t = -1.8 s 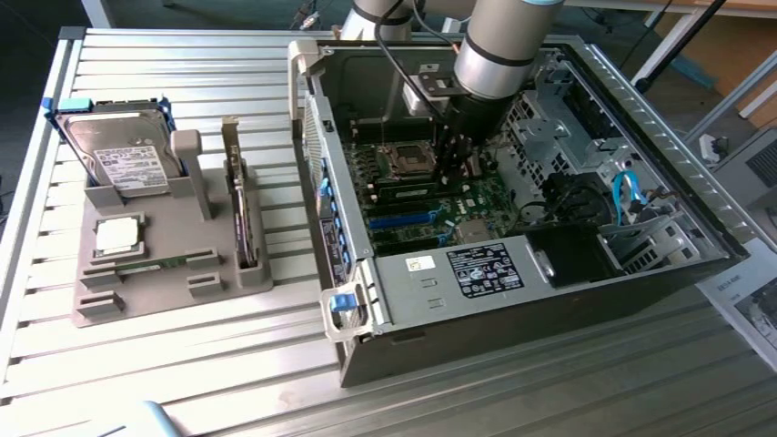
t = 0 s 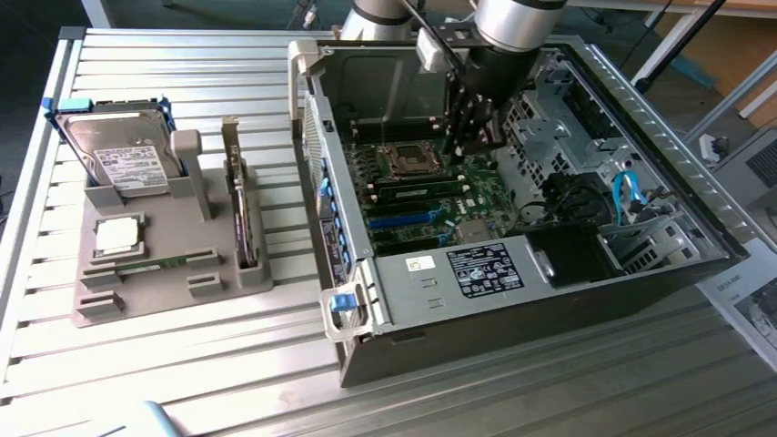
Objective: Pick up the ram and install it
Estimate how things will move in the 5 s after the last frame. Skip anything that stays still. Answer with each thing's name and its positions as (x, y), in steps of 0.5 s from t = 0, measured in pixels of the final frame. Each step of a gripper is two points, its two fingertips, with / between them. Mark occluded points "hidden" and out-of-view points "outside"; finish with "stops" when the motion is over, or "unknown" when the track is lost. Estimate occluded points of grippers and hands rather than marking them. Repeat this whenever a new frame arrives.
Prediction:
gripper: (444, 213)/(446, 222) (446, 208)/(447, 216) (448, 201)/(449, 210) (449, 197)/(451, 206) (449, 196)/(451, 205) (449, 196)/(451, 205) (449, 196)/(451, 205) (450, 200)/(450, 201) stops

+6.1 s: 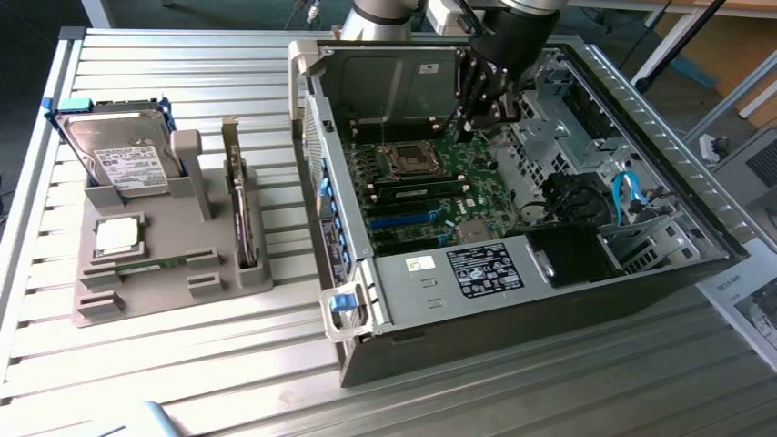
gripper: (452, 194)/(452, 195) (452, 194)/(452, 195) (453, 195)/(453, 195) (472, 195)/(472, 195) (489, 196)/(489, 196) (490, 196)/(490, 196) (489, 200)/(489, 200) (488, 204)/(488, 205) (486, 209)/(486, 210) (484, 217)/(484, 217) (482, 221)/(483, 222)

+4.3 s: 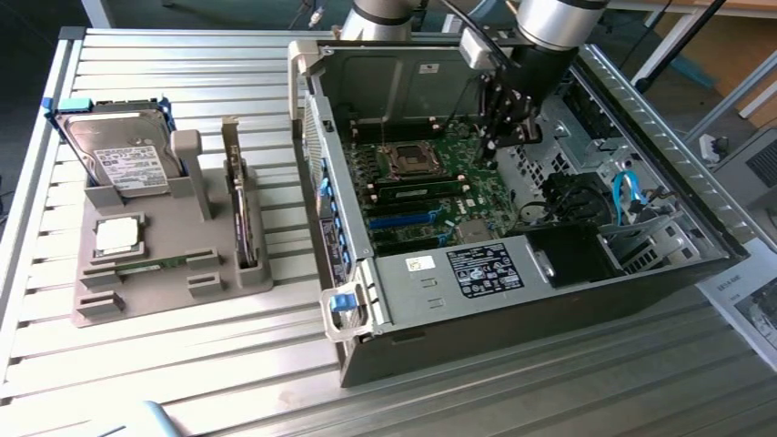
gripper: (484, 215)/(485, 215) (483, 220)/(483, 220) (482, 224)/(482, 224) (480, 228)/(480, 229) (478, 233)/(478, 233) (476, 238)/(476, 238) (476, 239)/(476, 239) (472, 239)/(472, 239) (467, 239)/(467, 240) stops

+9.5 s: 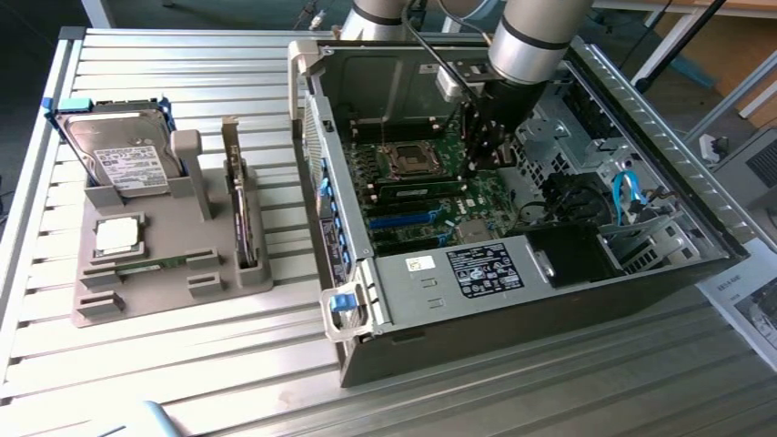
gripper: (467, 237)/(467, 237) (460, 237)/(460, 237) (443, 236)/(443, 237) (430, 236)/(430, 236) (422, 236)/(422, 236) stops

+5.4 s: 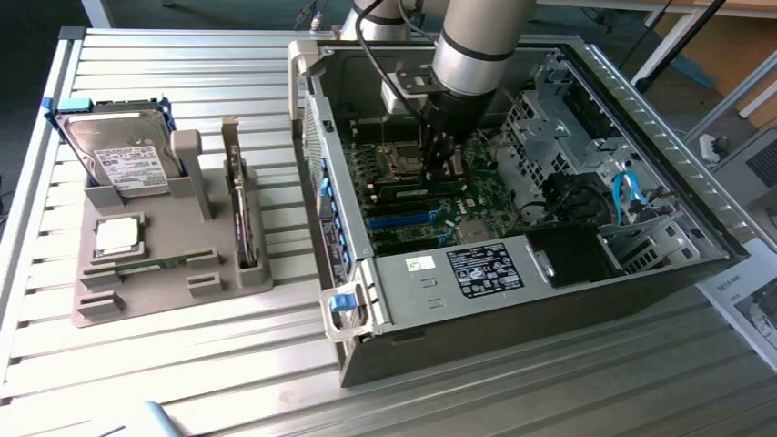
gripper: (420, 242)/(420, 242) (420, 242)/(420, 243) (420, 242)/(420, 243) (420, 243)/(420, 243) (420, 244)/(420, 244) (420, 243)/(420, 243) (422, 235)/(422, 236) (424, 227)/(424, 227) (425, 221)/(425, 222) (422, 221)/(422, 222) (406, 221)/(406, 221)

